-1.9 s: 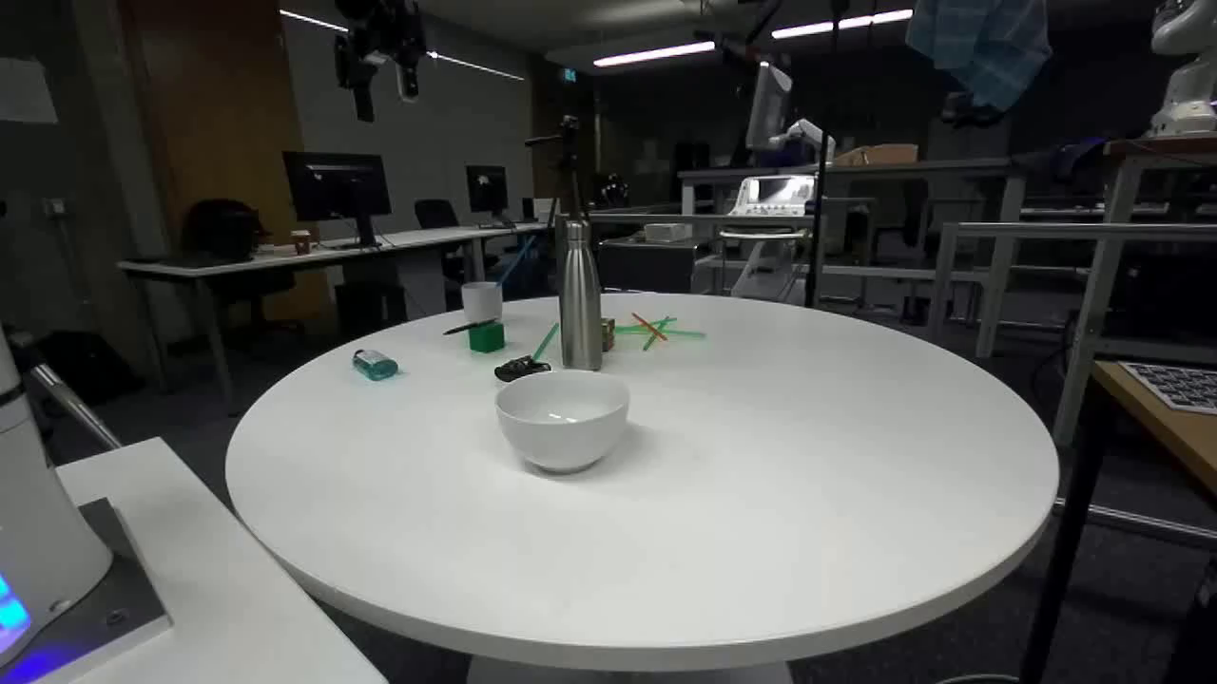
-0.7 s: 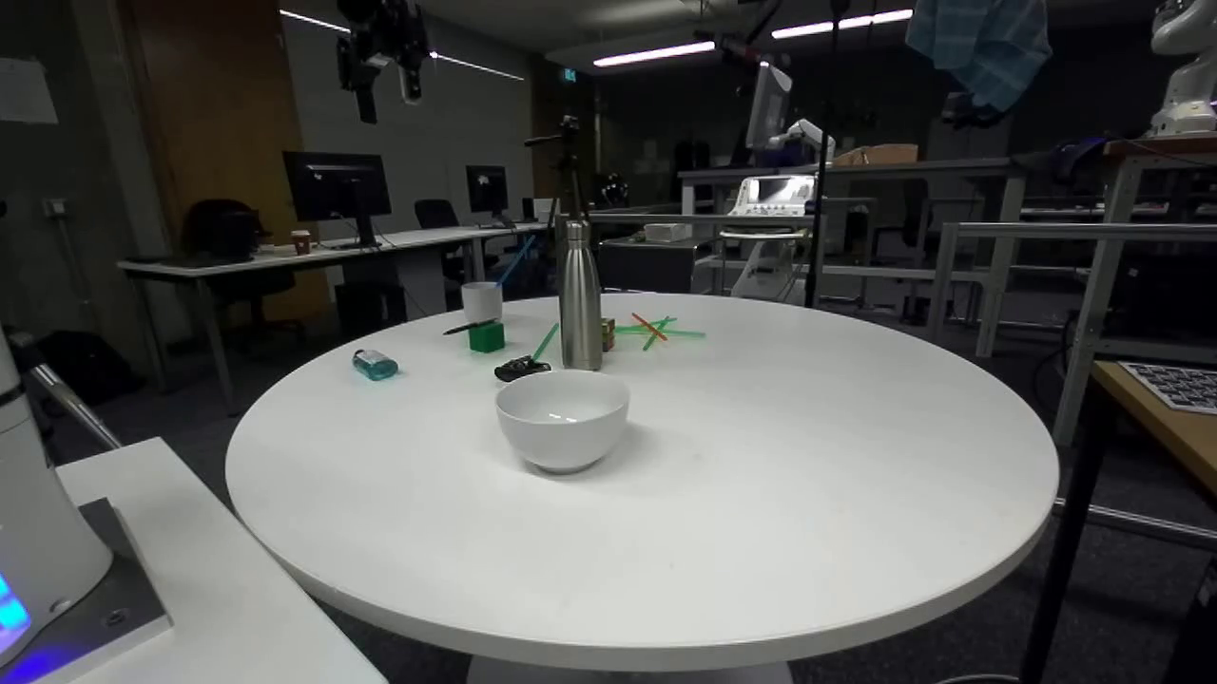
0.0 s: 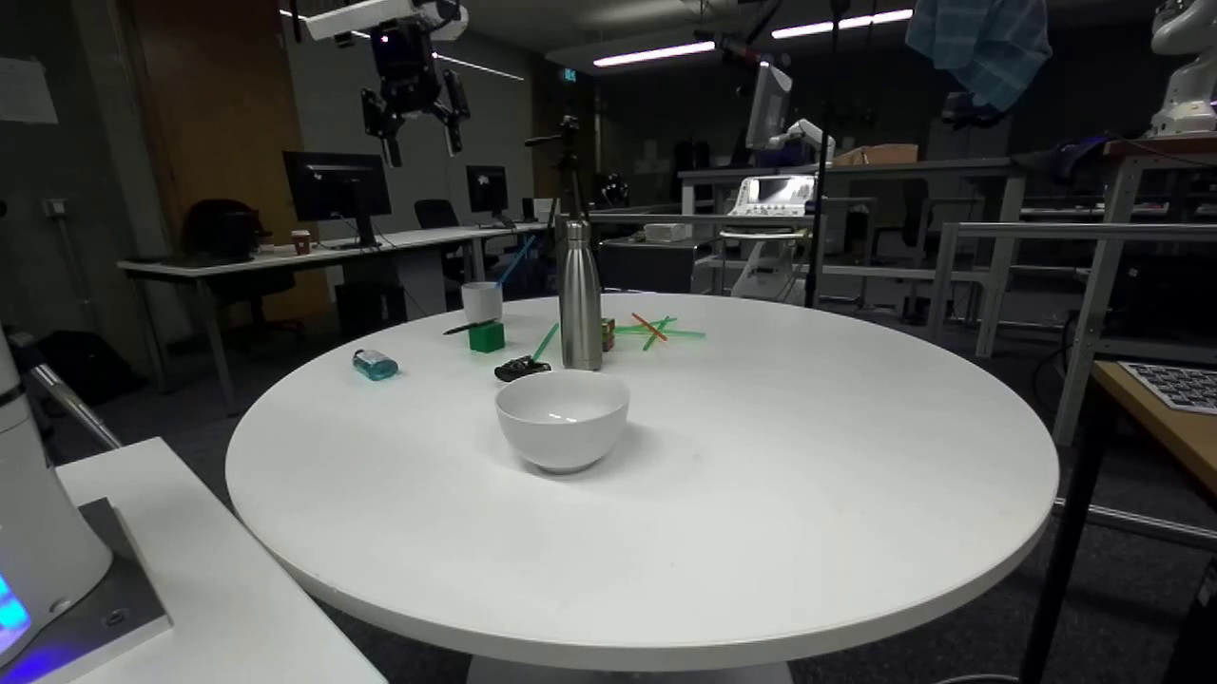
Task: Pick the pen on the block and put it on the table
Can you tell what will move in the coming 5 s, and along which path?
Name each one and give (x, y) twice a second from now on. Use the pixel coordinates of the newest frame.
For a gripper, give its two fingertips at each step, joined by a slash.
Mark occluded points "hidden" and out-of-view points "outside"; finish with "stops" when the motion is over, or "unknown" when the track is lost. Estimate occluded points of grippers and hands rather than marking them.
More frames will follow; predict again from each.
gripper: (455, 157)/(401, 167) (463, 174)/(413, 180) (475, 200)/(435, 203) (493, 238)/(460, 237) (486, 249)/(458, 248) (473, 256)/(446, 254) (472, 272)/(445, 270) (469, 289)/(443, 287) stops

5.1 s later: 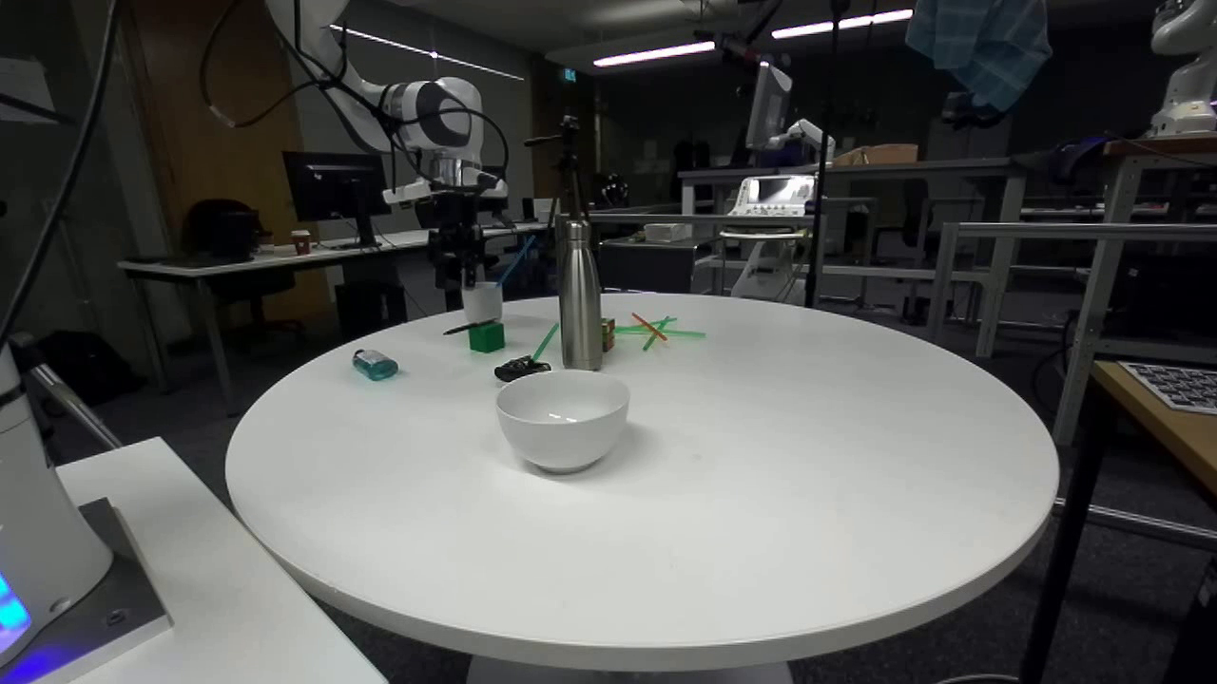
gripper: (469, 290)/(443, 288) (469, 291)/(443, 289) (465, 294)/(438, 292) (461, 308)/(434, 305) (461, 314)/(434, 312) (461, 314)/(434, 312) (462, 319)/(434, 317) (463, 326)/(434, 323) (463, 330)/(434, 327) stops

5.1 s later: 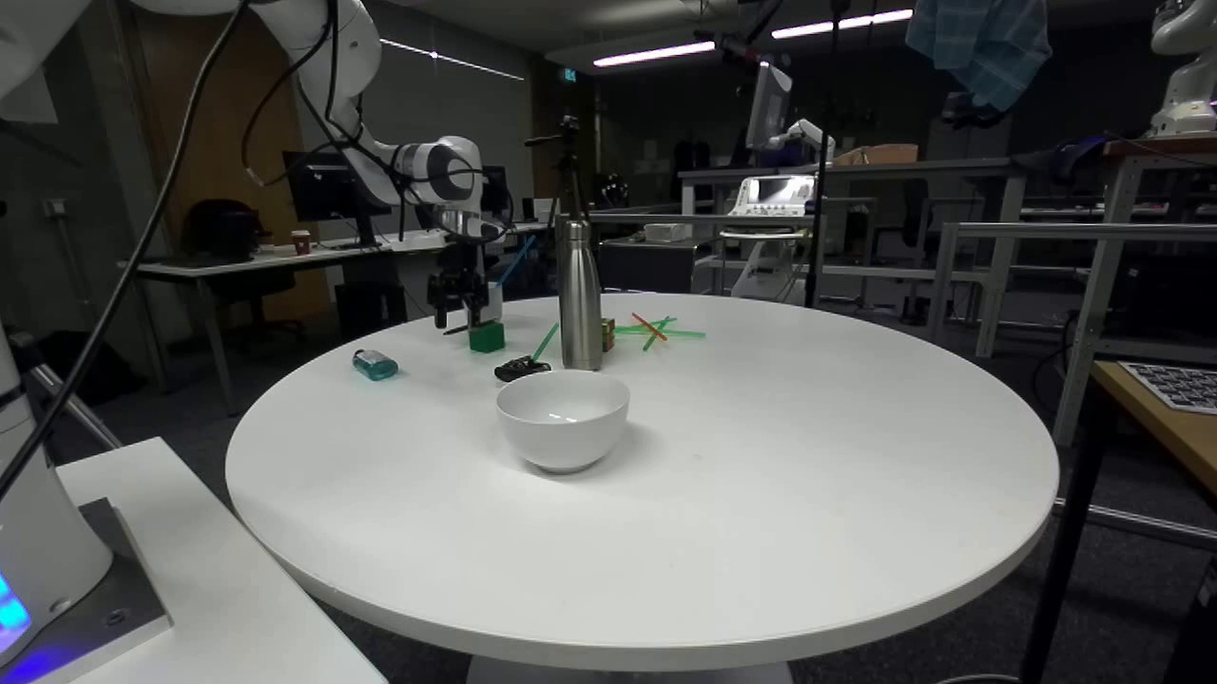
black pen: (470, 327) (470, 327) (470, 327) (470, 327) (470, 326) (471, 325) (471, 319) (469, 306) (468, 287) (468, 265) (461, 257)
gripper: (474, 329)/(443, 327) (475, 330)/(445, 327) (475, 331)/(445, 328) (469, 337)/(451, 335) (462, 338)/(458, 338) (463, 338)/(459, 338) (464, 328)/(460, 328) (463, 320)/(460, 321) (465, 299)/(461, 299) (464, 279)/(460, 280) (456, 269)/(452, 270)

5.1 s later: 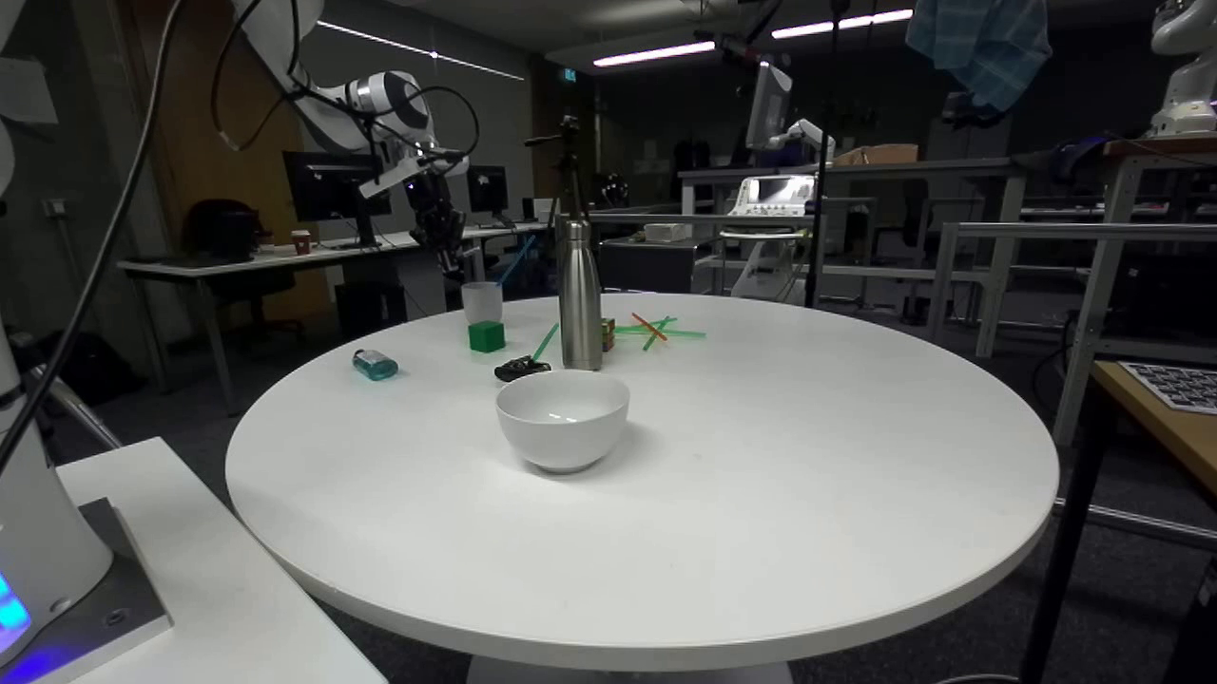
black pen: (460, 256) (451, 258) (447, 258) (436, 267) (422, 281) (419, 299) (424, 318) (428, 325) (431, 326) (433, 330) (438, 342)
gripper: (455, 268)/(451, 269) (445, 268)/(442, 270) (442, 269)/(438, 271) (432, 272)/(428, 273) (419, 288)/(415, 290) (419, 306)/(415, 308) (424, 325)/(419, 326) (427, 331)/(423, 333) (430, 330)/(425, 331) (431, 337)/(428, 338) (437, 336)/(425, 340)

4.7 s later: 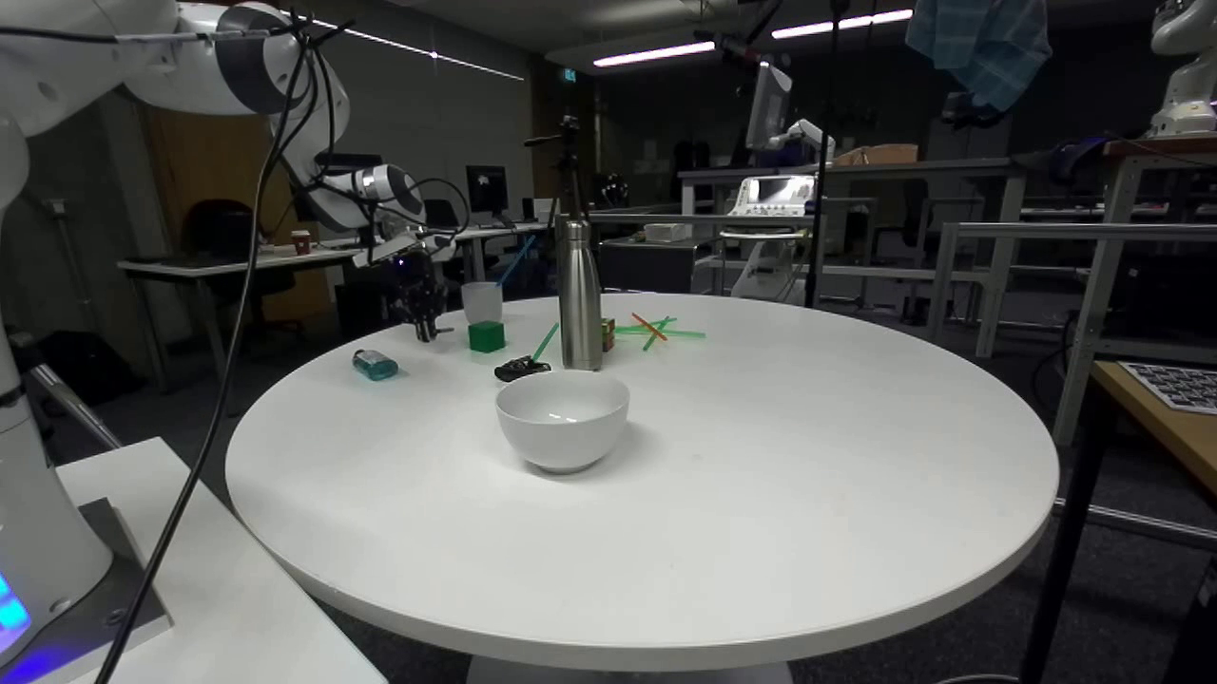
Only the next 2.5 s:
gripper: (432, 338)/(428, 340) (438, 335)/(425, 340) (447, 327)/(418, 337) (451, 320)/(415, 334) (452, 309)/(416, 322) (450, 277)/(415, 291)

